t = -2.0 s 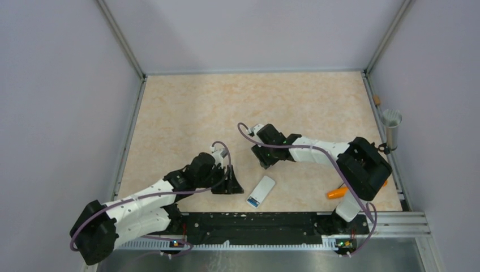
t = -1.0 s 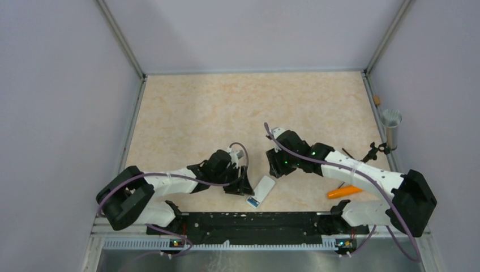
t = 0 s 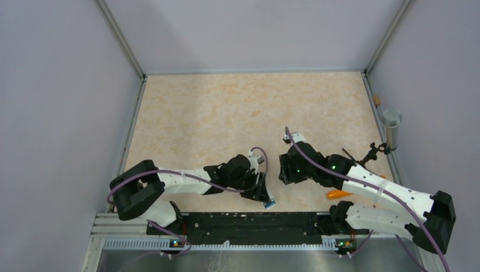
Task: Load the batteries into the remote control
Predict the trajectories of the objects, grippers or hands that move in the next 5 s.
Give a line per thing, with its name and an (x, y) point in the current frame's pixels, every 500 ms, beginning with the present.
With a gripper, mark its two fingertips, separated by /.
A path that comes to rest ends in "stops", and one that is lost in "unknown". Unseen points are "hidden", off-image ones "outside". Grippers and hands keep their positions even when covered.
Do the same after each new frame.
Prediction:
robot's left gripper: (262, 199)/(270, 201) (248, 193)/(258, 196) (239, 189)/(251, 192) (237, 191)/(248, 194) (235, 192)/(247, 195) stops
robot's right gripper: (281, 176)/(291, 173) (278, 191)/(287, 186) (272, 202)/(280, 196) (268, 204)/(277, 199) stops

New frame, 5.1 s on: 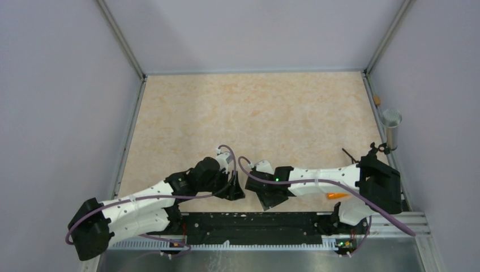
robot's left gripper: (233, 192)/(244, 195) (233, 192)/(244, 195) (233, 192)/(244, 195) (233, 192)/(245, 196) (234, 184)/(244, 186) (248, 173)/(255, 174) (252, 179)/(257, 180) (249, 188)/(252, 188) (243, 194)/(246, 194) stops
robot's right gripper: (267, 205)/(276, 200) (267, 205)/(276, 199) (267, 205)/(276, 200) (264, 204)/(277, 197) (270, 199)/(278, 196) (272, 200)/(279, 197) (276, 200)/(283, 198) (277, 202)/(284, 200) (274, 202)/(282, 200) (275, 197)/(282, 196) (274, 197)/(280, 196)

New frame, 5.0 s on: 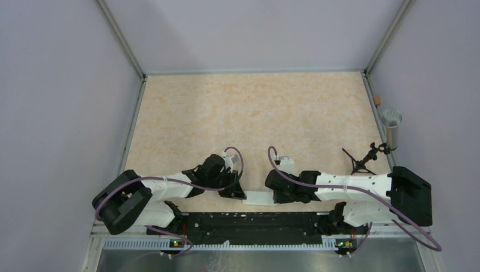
white remote control: (259, 198) (259, 198) (259, 198) (259, 198) (259, 198) (259, 198) (258, 199) (257, 200) (257, 199) (256, 191) (252, 180)
robot's left gripper: (243, 198)/(246, 198) (244, 198)/(246, 198) (244, 198)/(246, 198) (237, 195)/(244, 196) (224, 187)/(235, 187) (219, 185)/(234, 184) (215, 184)/(232, 183) (216, 184)/(232, 183) (216, 185)/(232, 184) (227, 185)/(240, 183) (239, 175)/(246, 175)
robot's right gripper: (274, 197)/(280, 197) (274, 198)/(277, 198) (273, 198)/(277, 198) (271, 197)/(282, 193) (259, 194)/(275, 180) (258, 201)/(271, 187) (256, 213)/(267, 198) (255, 212)/(268, 199) (257, 208)/(266, 199) (258, 203)/(268, 195) (251, 186)/(259, 182)

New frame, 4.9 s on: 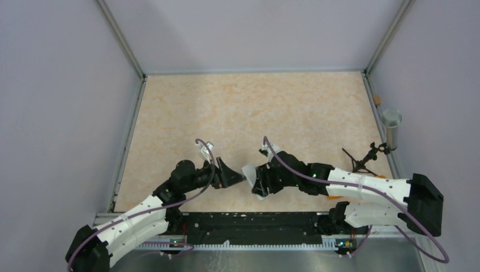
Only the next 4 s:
white remote control: (254, 182) (245, 175) (245, 179) (245, 176) (248, 173) (254, 160) stops
robot's left gripper: (237, 178)/(245, 177) (243, 168)/(247, 170) (245, 165)/(245, 167) (246, 165)/(245, 166) (248, 163)/(250, 163) (250, 153)/(258, 151) (247, 157)/(257, 155) (247, 158)/(258, 157) (239, 153)/(259, 152)
robot's right gripper: (253, 190)/(263, 185) (245, 183)/(251, 179) (244, 185)/(247, 183) (245, 182)/(247, 180) (251, 181)/(259, 176) (274, 171)/(292, 166) (282, 171)/(302, 166) stops

